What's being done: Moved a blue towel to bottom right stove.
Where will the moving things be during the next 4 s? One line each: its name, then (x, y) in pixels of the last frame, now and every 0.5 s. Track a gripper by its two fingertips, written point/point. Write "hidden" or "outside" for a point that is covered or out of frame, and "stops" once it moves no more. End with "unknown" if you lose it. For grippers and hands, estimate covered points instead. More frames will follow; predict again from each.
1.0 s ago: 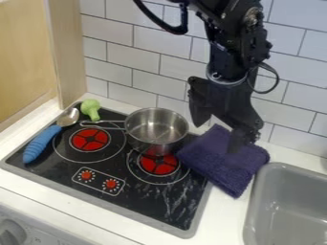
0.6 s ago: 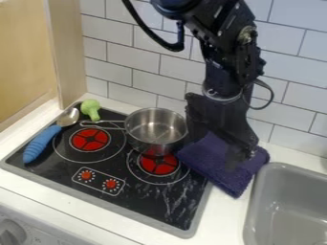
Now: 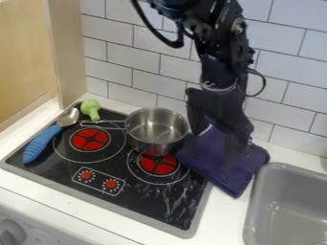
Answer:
dark blue towel: (224, 159) (224, 159) (223, 159) (223, 160) (215, 175) (208, 196) (201, 218) stops
black robot gripper: (197, 135)/(227, 162) (207, 136)/(235, 157) (206, 141)/(235, 162) (206, 146)/(235, 167) (197, 160)/(230, 184) (186, 180)/(224, 210) (176, 204)/(219, 240) (173, 187)/(216, 222) (170, 152)/(214, 190)

